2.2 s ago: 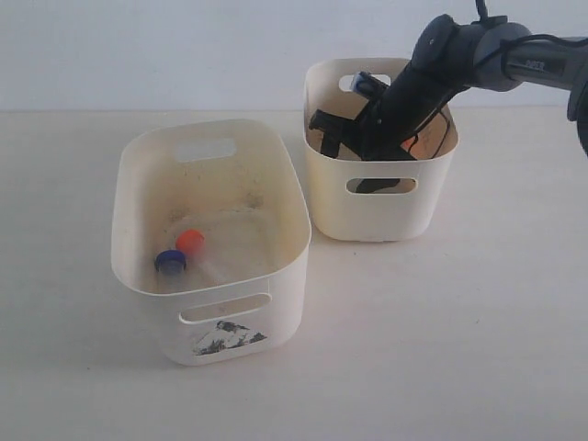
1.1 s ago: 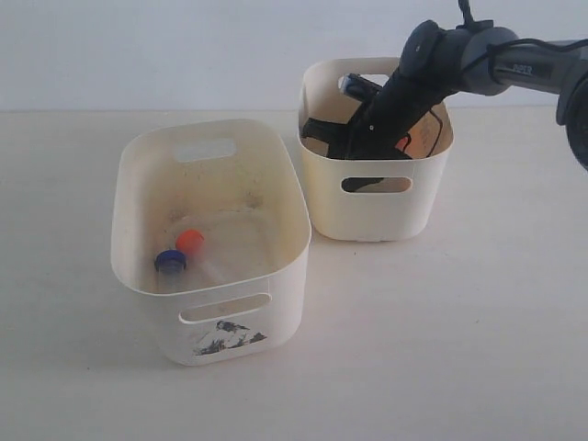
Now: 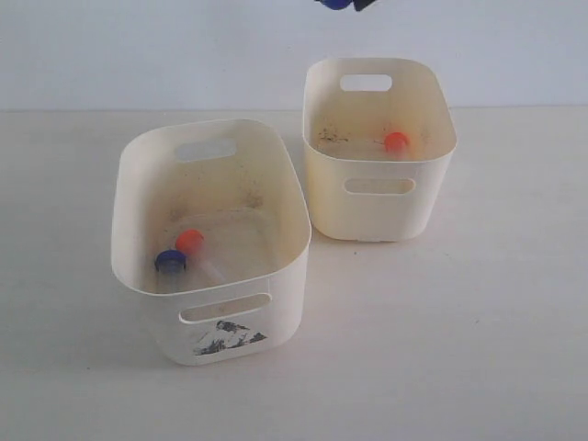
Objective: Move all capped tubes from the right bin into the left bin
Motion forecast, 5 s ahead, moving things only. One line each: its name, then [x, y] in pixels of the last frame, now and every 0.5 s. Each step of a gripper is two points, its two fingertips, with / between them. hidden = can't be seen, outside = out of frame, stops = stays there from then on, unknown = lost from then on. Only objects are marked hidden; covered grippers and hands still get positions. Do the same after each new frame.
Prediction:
clear tube with orange cap: [205, 261] [227, 250] [249, 239] [266, 231] stops
robot's right gripper: outside [189, 187]/[241, 185] [280, 88]/[308, 84] [372, 116]/[393, 109] [377, 137]/[415, 123] [374, 132]/[410, 119] [369, 144]/[414, 126] [372, 128]/[413, 117] [379, 153]/[419, 140] [379, 158]/[419, 144] [369, 148]/[412, 136]

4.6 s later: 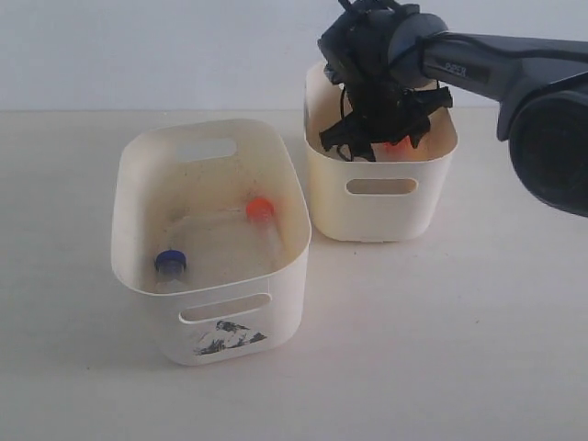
clear tube with orange cap: [397, 161] [397, 160] hidden [397, 160] [403, 160] [413, 163] [416, 163] [415, 162] [421, 164] [422, 169] [419, 168]
plain cream plastic bin: [379, 151] [379, 151] [381, 151] [381, 151] [388, 150] [391, 151] [392, 151] [392, 151] [394, 151] [406, 151] [412, 152]
robot's right gripper: [373, 156]/[413, 142] [367, 153]/[410, 140] [374, 171]/[413, 156] [369, 155]/[405, 137] [378, 146]/[415, 131] [381, 157]/[417, 142] [401, 157]/[401, 157] [401, 141]/[411, 136] [392, 162]/[434, 145] [415, 158]/[433, 150] [409, 153]/[428, 146]

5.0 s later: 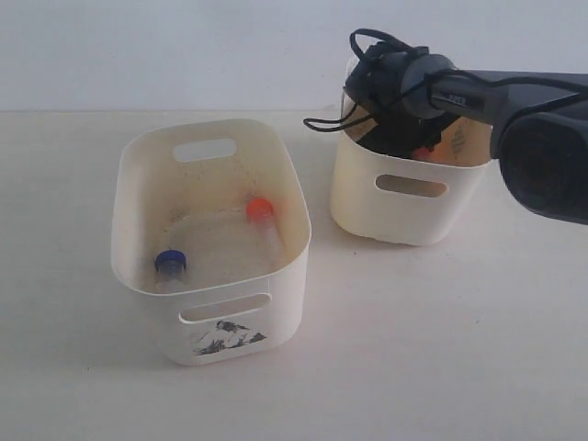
clear tube with orange cap: [419, 168] [408, 121] [316, 83] [229, 146] [216, 199] [235, 255] [231, 255] [249, 250] stops
robot's right gripper: [409, 153]/[428, 146] [392, 101]/[413, 96] [307, 10]/[336, 10] [201, 132]/[234, 128] [159, 158]/[217, 153] [201, 133]/[205, 133] [171, 47]/[177, 48] [199, 135]/[204, 135] [370, 169]/[372, 170] outside outside

